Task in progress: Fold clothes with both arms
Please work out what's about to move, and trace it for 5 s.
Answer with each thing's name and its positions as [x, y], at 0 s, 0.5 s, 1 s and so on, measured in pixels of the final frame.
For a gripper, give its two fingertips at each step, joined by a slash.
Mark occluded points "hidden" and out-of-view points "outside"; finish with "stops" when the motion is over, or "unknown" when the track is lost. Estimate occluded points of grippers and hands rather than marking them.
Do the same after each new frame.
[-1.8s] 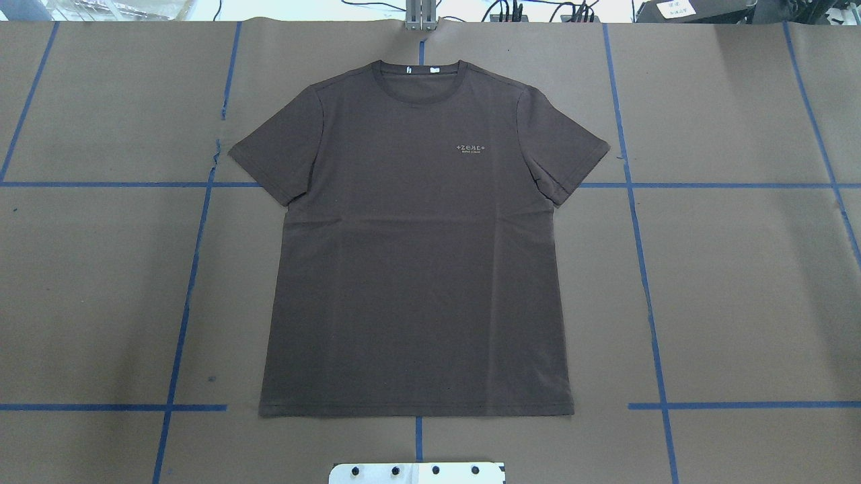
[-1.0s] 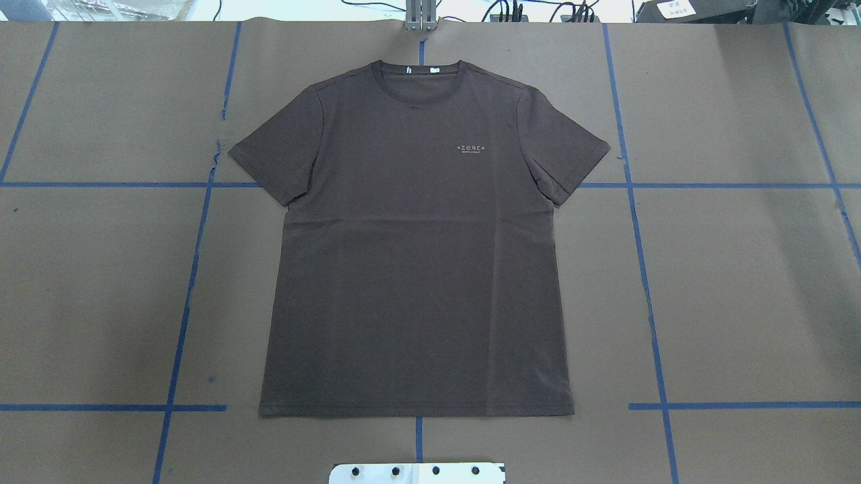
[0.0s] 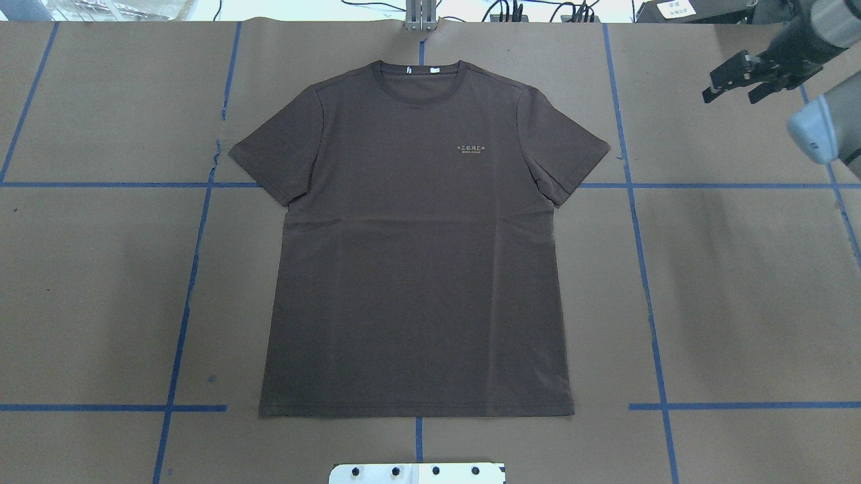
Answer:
robot's right gripper: [704, 100]/[747, 100] [593, 113]/[637, 112] [580, 127]/[623, 125] [577, 140]/[619, 138] [580, 145]/[618, 144] [588, 148]/[607, 147] [584, 138]/[586, 138] [548, 112]/[550, 112] [493, 105]/[495, 105] [475, 116]/[478, 116] [473, 109]/[508, 107]

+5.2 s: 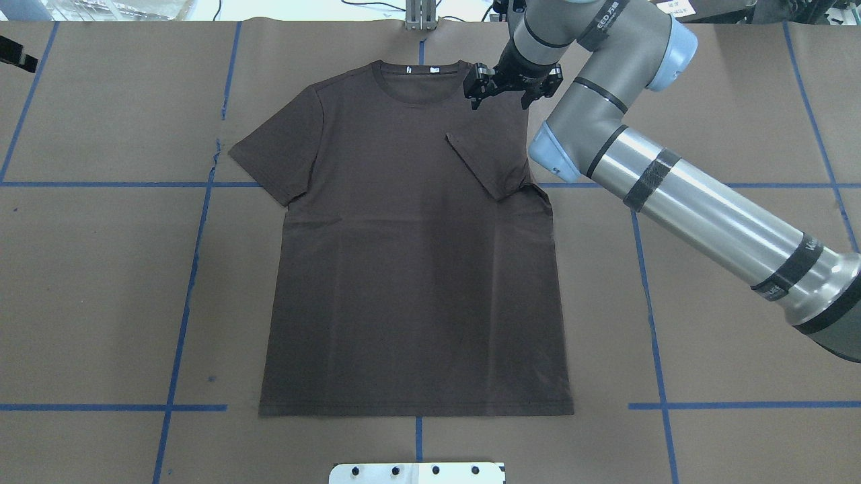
robot's left gripper: outside/[39, 69] [149, 109]/[198, 109] [205, 134]/[249, 130] [216, 146]/[259, 143] [220, 153]/[261, 150] [219, 156]/[258, 154] [224, 155]/[257, 154] [232, 152]/[252, 151] [252, 149]/[254, 148] [297, 120]/[299, 120] [348, 123]/[349, 123]
robot's right gripper: [478, 108]/[521, 107] [534, 119]/[584, 123] [561, 123]/[613, 126] [559, 125]/[611, 128] [558, 126]/[609, 130] [557, 127]/[609, 130] [556, 127]/[608, 130] [557, 128]/[609, 131] [557, 130]/[608, 132] stops

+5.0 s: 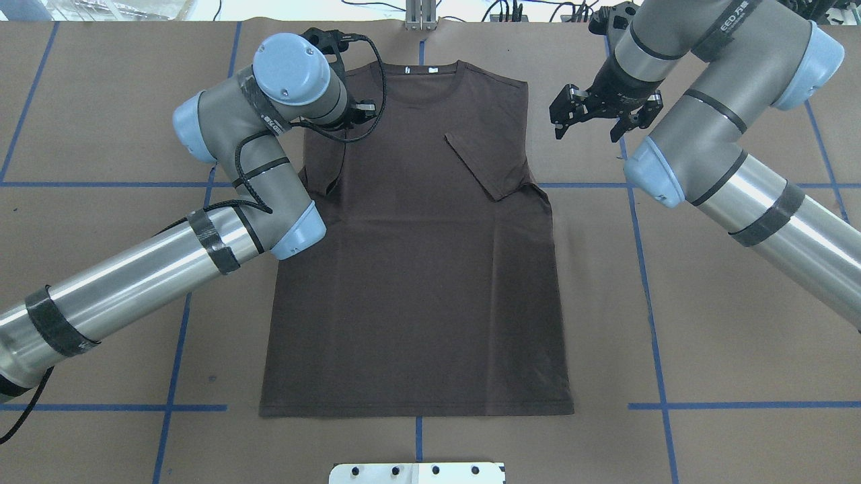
robot's left gripper: [349, 124]/[351, 124] [369, 131]/[370, 131] [360, 131]/[385, 128] [342, 142]/[390, 138] [282, 169]/[334, 172] [266, 188]/[319, 191] [265, 189]/[318, 193] [265, 188]/[318, 192] [265, 188]/[318, 192] [257, 193]/[310, 197] [237, 280]/[291, 272]
robot's right gripper: [559, 136]/[610, 139] [560, 138]/[610, 140] [559, 139]/[609, 142] [551, 164]/[601, 168] [544, 264]/[597, 272] [527, 370]/[579, 380] [533, 398]/[585, 407] [538, 402]/[587, 410] [557, 408]/[566, 410] [561, 398]/[562, 398] [552, 387]/[553, 387]

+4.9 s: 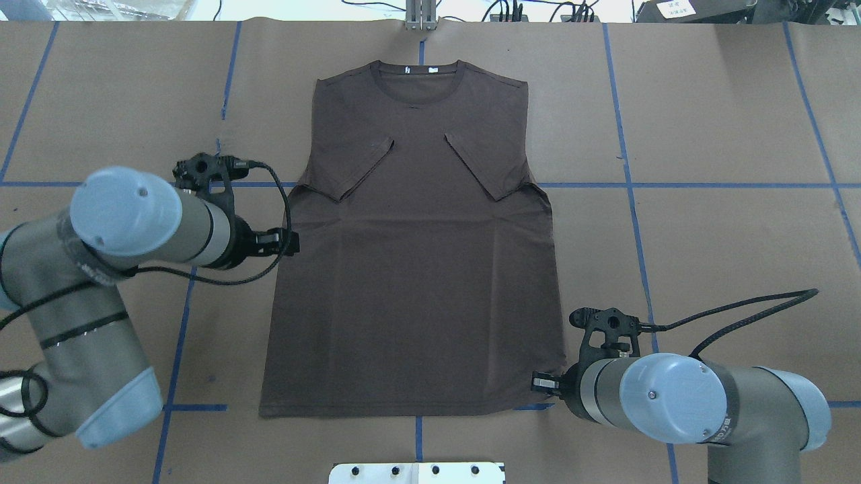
dark brown T-shirt: [417, 249] [417, 249] [417, 249] [417, 249] [417, 249] [415, 249] [413, 251] [413, 260] [419, 295] [421, 319] [420, 272]
robot's left gripper: [237, 250]/[291, 246] [247, 364]/[300, 348] [245, 401]/[296, 384] [243, 420]/[293, 403] [248, 420]/[291, 405] [260, 416]/[281, 408] [271, 411]/[272, 410] [268, 413]/[270, 413] [276, 466]/[278, 466] [281, 475]/[284, 475] [280, 361]/[282, 361]
robot's right gripper: [555, 388]/[556, 388] [542, 382]/[544, 382] [538, 377]/[540, 377] [539, 375]/[540, 375] [539, 371]/[541, 372] [540, 369]/[542, 369] [543, 364]/[545, 364] [566, 367]/[567, 367] [602, 433]/[603, 433] [608, 421]/[609, 421] [582, 299]/[583, 299]

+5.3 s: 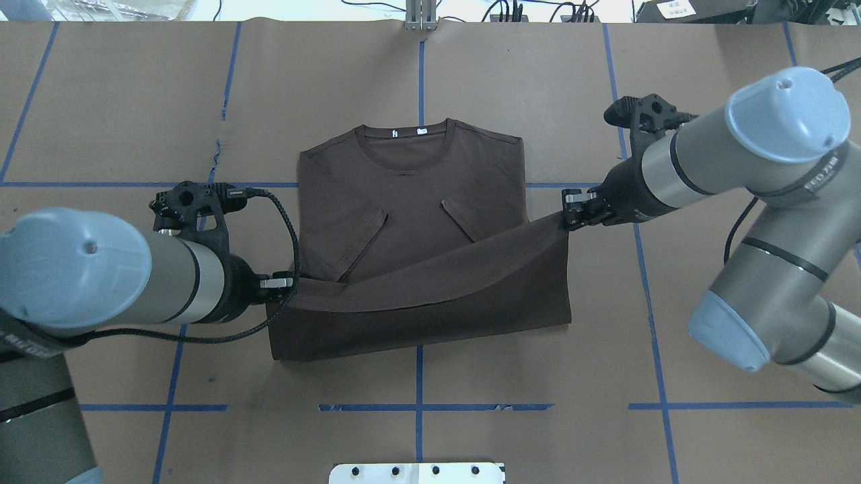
dark brown T-shirt: [420, 243] [418, 229] [418, 220] stops
robot's left gripper: [274, 299]/[276, 299] [272, 221]/[274, 221] [269, 176]/[270, 176] [280, 150]/[282, 149] [279, 145]/[281, 144] [280, 144]/[285, 144] [264, 145]/[303, 141] [265, 139]/[316, 134] stops
robot's right gripper: [567, 230]/[568, 230] [554, 165]/[555, 165] [547, 136]/[548, 136] [534, 122]/[535, 122] [531, 120]/[532, 120] [532, 120]/[533, 120] [518, 117]/[549, 122] [526, 185]/[572, 193] [528, 243]/[575, 250] [525, 262]/[569, 267] [535, 267]/[555, 269]

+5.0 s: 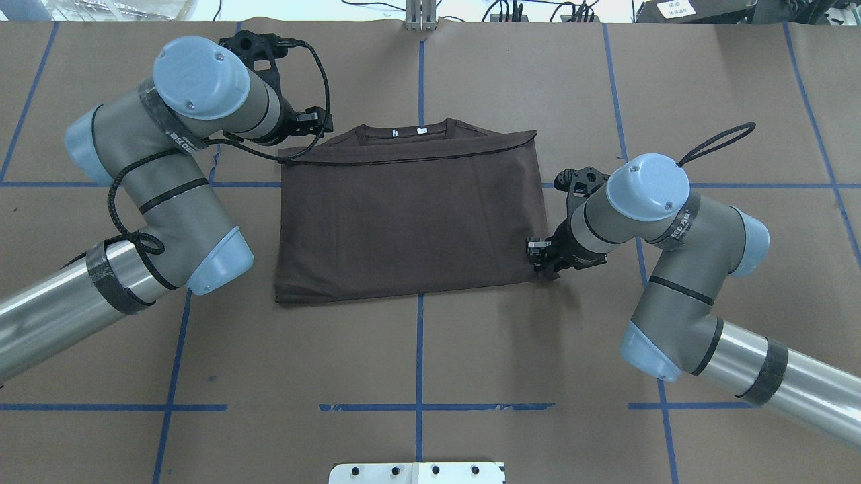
dark brown T-shirt: [417, 215] [438, 235] [462, 260] [515, 350] [515, 352] [515, 352] [515, 352] [515, 350] [512, 342] [490, 319] [458, 288]
robot's left gripper: [267, 137]/[319, 132] [269, 138]/[320, 133] [275, 146]/[326, 141] [286, 158]/[338, 153] [297, 242]/[347, 229] [331, 349]/[378, 327] [345, 359]/[382, 341] [363, 348]/[367, 346] [358, 330]/[358, 330] [337, 280]/[338, 280] [320, 193]/[320, 193]
robot's right gripper: [537, 267]/[554, 269] [555, 275]/[556, 275] [598, 369]/[600, 369] outside [591, 436]/[642, 440] [559, 347]/[613, 358] [554, 331]/[607, 343] [554, 325]/[608, 337] [554, 325]/[608, 337] [554, 324]/[608, 336] [546, 321]/[600, 333]

